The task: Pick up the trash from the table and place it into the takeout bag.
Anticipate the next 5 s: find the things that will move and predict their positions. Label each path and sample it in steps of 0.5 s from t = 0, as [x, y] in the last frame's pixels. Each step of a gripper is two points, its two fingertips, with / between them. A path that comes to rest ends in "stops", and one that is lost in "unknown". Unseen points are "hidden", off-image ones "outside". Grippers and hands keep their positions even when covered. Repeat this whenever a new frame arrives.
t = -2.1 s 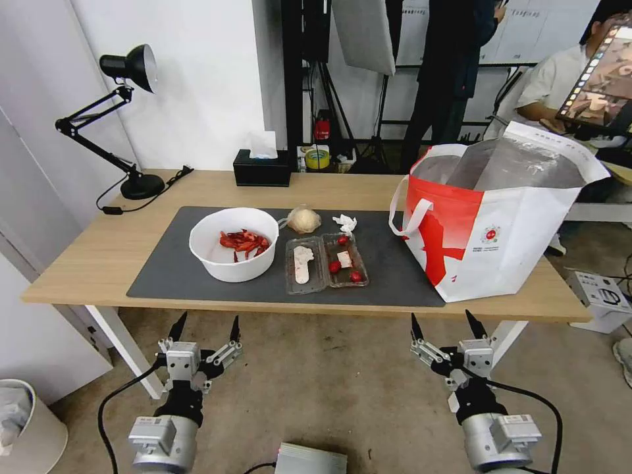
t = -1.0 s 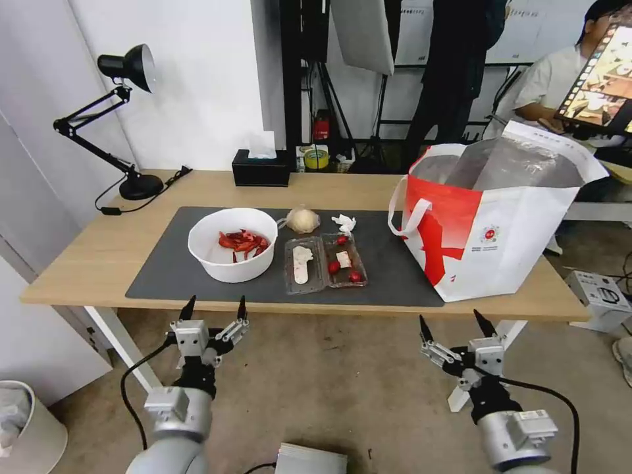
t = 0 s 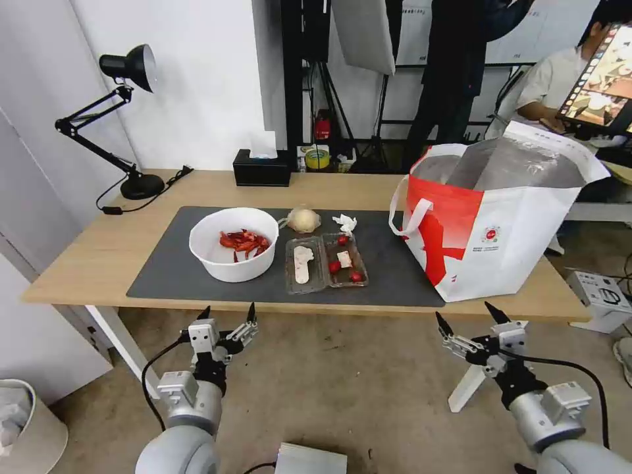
robot's left gripper: [209, 310]/[255, 305] [244, 315]/[280, 298] [292, 317]/[317, 290] [300, 303]/[325, 276] [313, 302]/[338, 274] [323, 299]/[348, 272] [326, 297]/[351, 270] [319, 293]/[343, 266] [307, 286]/[328, 257] [307, 270]/[329, 241] [312, 264]/[334, 235]
robot's right gripper: [487, 306]/[438, 315] [487, 301]/[437, 309] [495, 301]/[445, 308] [501, 303]/[450, 308] [504, 304]/[453, 308] [506, 306]/[455, 310] stops

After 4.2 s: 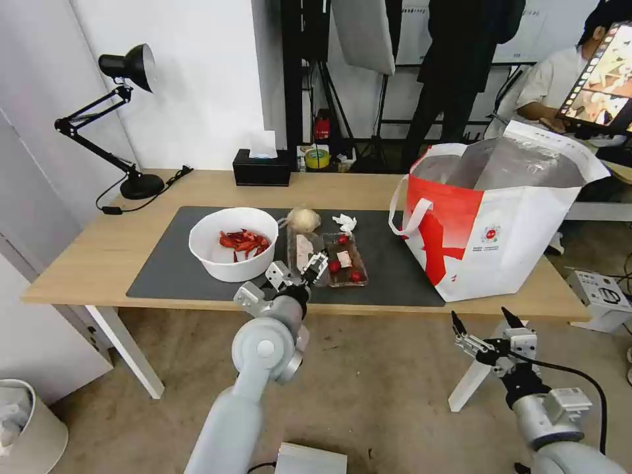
clear plastic clamshell container: [328, 259] [334, 258] [339, 258] stops
robot's left gripper: [306, 279]/[327, 250] [308, 265]/[329, 237] [318, 260]/[339, 231] [337, 263]/[365, 238] [321, 237]/[351, 242] [348, 251]/[355, 256] [352, 256]/[352, 256] [344, 257]/[344, 257] stops
robot's right gripper: [504, 311]/[454, 314] [504, 311]/[454, 314] [507, 311]/[457, 314] [517, 309]/[464, 311] [518, 306]/[464, 308] [492, 297]/[451, 290] [458, 285]/[431, 272] [438, 255]/[418, 236] [390, 253]/[371, 231] [376, 249]/[353, 229] [365, 256]/[341, 237]

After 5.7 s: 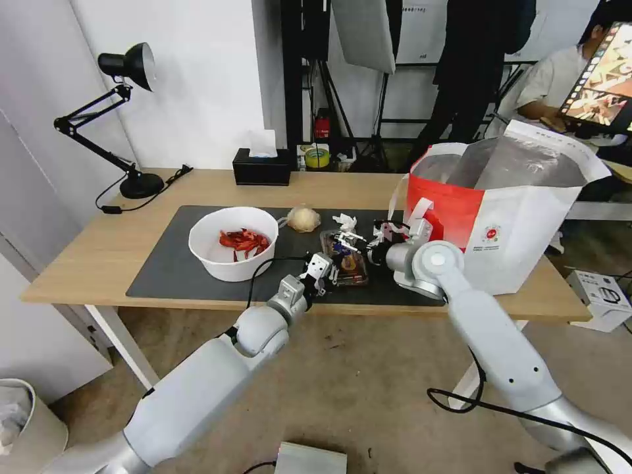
clear plastic clamshell container: [344, 258] [343, 258] [342, 257] [342, 257] [340, 253] [334, 233] [358, 205] [431, 177] [505, 149] hidden hidden
robot's left gripper: [345, 254]/[345, 254] [346, 254]/[346, 254] [349, 254]/[349, 254] [346, 252]/[346, 252] [327, 250]/[327, 250] [284, 255]/[290, 258] [264, 252]/[292, 263] [253, 250]/[294, 266] [262, 252]/[303, 268] stops
robot's right gripper: [356, 254]/[331, 238] [351, 256]/[326, 240] [348, 258]/[332, 248] [346, 256]/[345, 256] [346, 249]/[346, 249] [335, 229]/[335, 229] [346, 169]/[346, 169] [476, 98]/[476, 98] [537, 126]/[537, 126] [523, 154]/[523, 154] [521, 179]/[513, 166]

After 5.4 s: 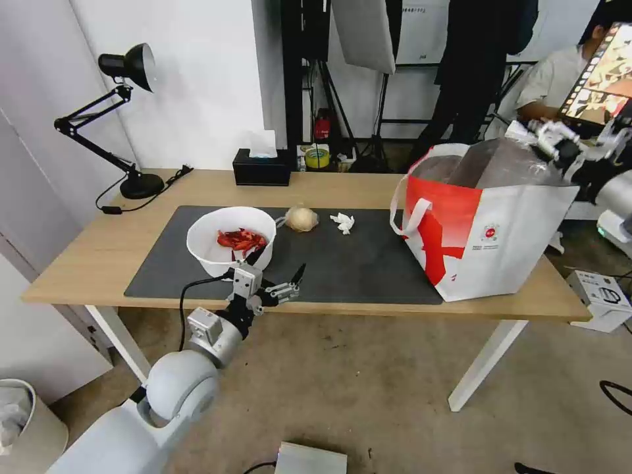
robot's left gripper: [263, 248]/[305, 266] [258, 247]/[300, 264] [246, 261]/[286, 280] [231, 274]/[270, 293] [225, 275]/[265, 293] [210, 274]/[251, 288] [202, 276]/[244, 289] [196, 277]/[239, 289] stops
robot's right gripper: [534, 137]/[523, 109] [479, 161]/[454, 150] [443, 249]/[411, 267] [450, 290]/[417, 310] [452, 290]/[418, 307] [454, 287]/[418, 296] [393, 273]/[359, 283] [364, 233]/[329, 240] [363, 218]/[328, 222] [362, 216]/[328, 216] [360, 215]/[328, 214]

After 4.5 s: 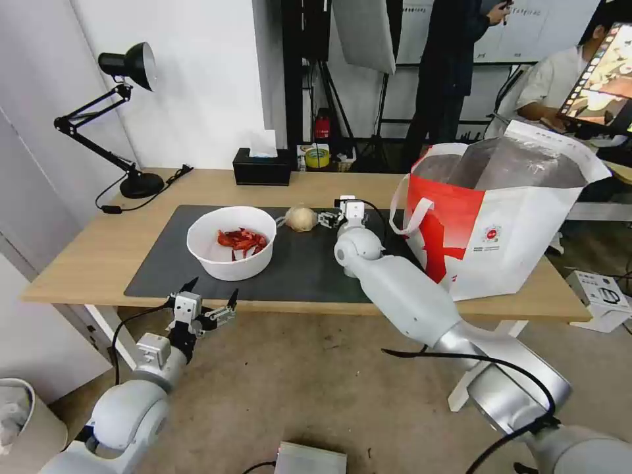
crumpled white tissue: [343, 222] [343, 222] [343, 222] [345, 221] [342, 220] [326, 209] [393, 164] [463, 121] hidden hidden hidden
robot's left gripper: [196, 280]/[238, 291] [197, 280]/[240, 291] [199, 281]/[241, 292] [201, 282]/[243, 293] [204, 282]/[246, 294] [205, 281]/[248, 293] [207, 284]/[249, 295] [220, 282]/[261, 295] stops
robot's right gripper: [362, 216]/[328, 216] [360, 215]/[328, 214] [361, 221]/[331, 219] [354, 223]/[341, 222] [344, 220]/[344, 220] [322, 209]/[322, 209] [382, 136]/[382, 136] [479, 135]/[478, 135] [510, 160]/[492, 155] [485, 136]/[447, 127] [431, 175]/[391, 186]

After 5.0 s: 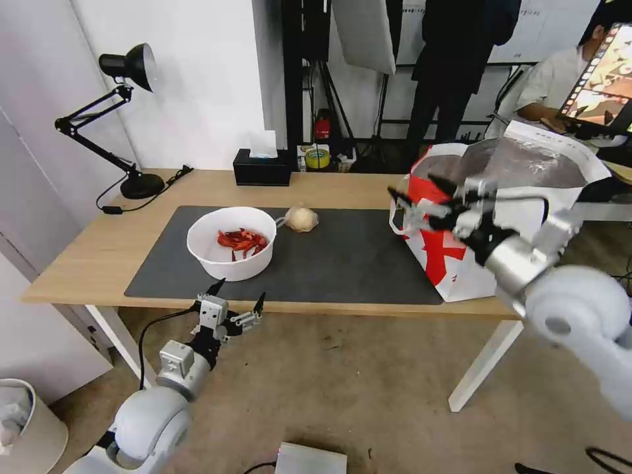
bun in small plastic bag: [300, 219] [300, 219] [300, 219] [300, 219] [300, 219] [300, 219] [300, 219] [300, 219] [302, 217] [304, 211] [324, 182]
robot's left gripper: [223, 281]/[265, 295] [216, 283]/[258, 297] [208, 284]/[250, 297] [207, 283]/[249, 296] [195, 283]/[239, 295] [194, 284]/[238, 295] [197, 284]/[240, 296] [198, 286]/[242, 297] stops
robot's right gripper: [431, 175]/[391, 186] [437, 276]/[399, 287] [437, 294]/[400, 304] [415, 275]/[380, 285] [352, 205]/[320, 212] [322, 188]/[292, 191] [316, 203]/[287, 208] [317, 211]/[288, 218] [314, 214]/[292, 219] [308, 212]/[301, 214] [317, 190]/[314, 191]

